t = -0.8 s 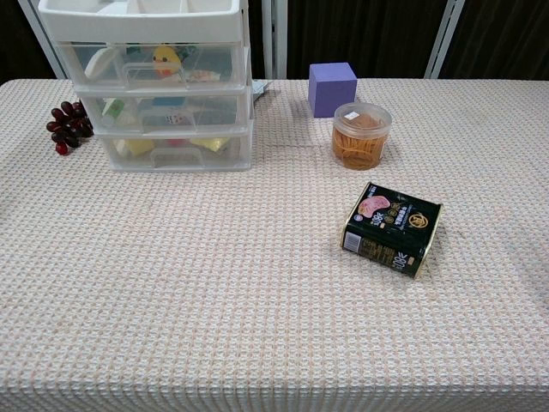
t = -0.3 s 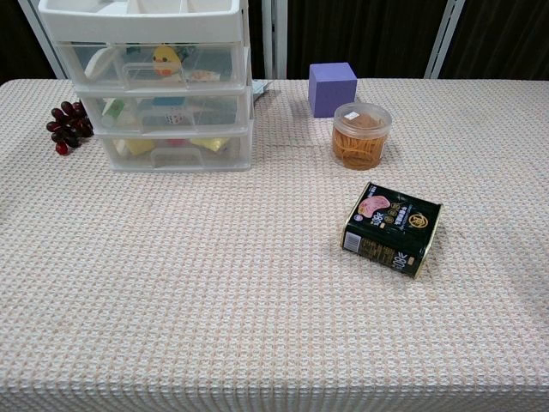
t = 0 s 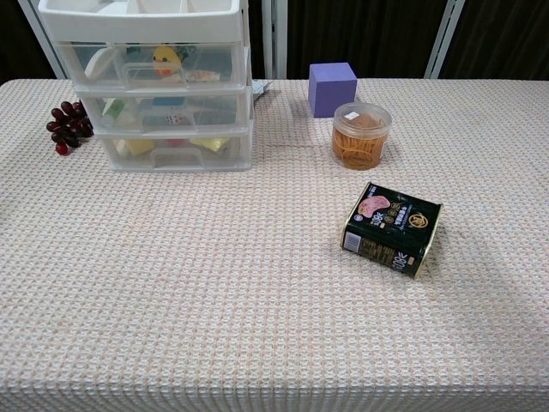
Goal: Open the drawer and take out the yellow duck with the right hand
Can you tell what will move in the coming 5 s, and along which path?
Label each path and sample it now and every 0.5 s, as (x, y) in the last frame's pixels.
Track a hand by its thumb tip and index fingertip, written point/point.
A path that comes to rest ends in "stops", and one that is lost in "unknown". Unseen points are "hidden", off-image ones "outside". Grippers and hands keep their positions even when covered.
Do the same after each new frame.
yellow toy duck: (166, 61) (166, 61) (166, 61) (166, 61) (166, 61) (161, 62) (155, 72) (152, 80) (152, 80) (151, 82) (142, 97)
clear plastic drawer: (157, 58) (157, 58) (157, 58) (157, 58) (157, 58) (151, 61) (144, 69) (140, 75) (140, 75) (138, 78) (130, 92)
right robot hand: outside (256, 157)/(241, 97) (200, 124)/(198, 85) (142, 102)/(152, 77) (118, 95)/(129, 74) (115, 96)/(120, 76) (111, 118)/(118, 93) (108, 152)/(116, 111) (163, 132)/(156, 82) (208, 113)/(186, 68) (211, 132)/(180, 93)

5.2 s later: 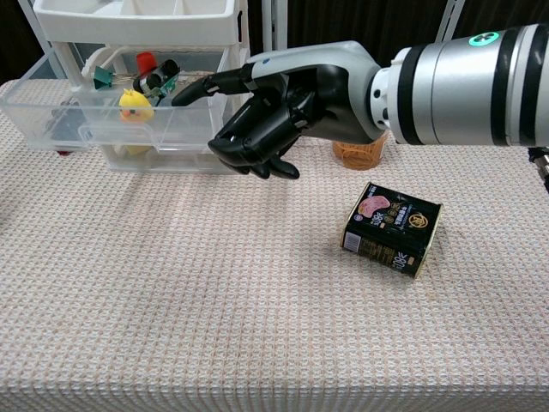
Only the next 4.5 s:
yellow toy duck: (136, 108) (136, 108) (136, 108) (136, 108) (136, 108) (135, 109) (128, 66) (239, 60) (266, 222) (196, 276)
right robot hand: (210, 145)/(173, 103) (222, 107)/(171, 38) (206, 58)/(167, 0) (182, 83)/(121, 48) (161, 105)/(106, 83) (153, 114)/(114, 104) (141, 67)/(109, 58) (259, 66)/(217, 49) (284, 227)/(247, 215) (301, 260)/(203, 206)

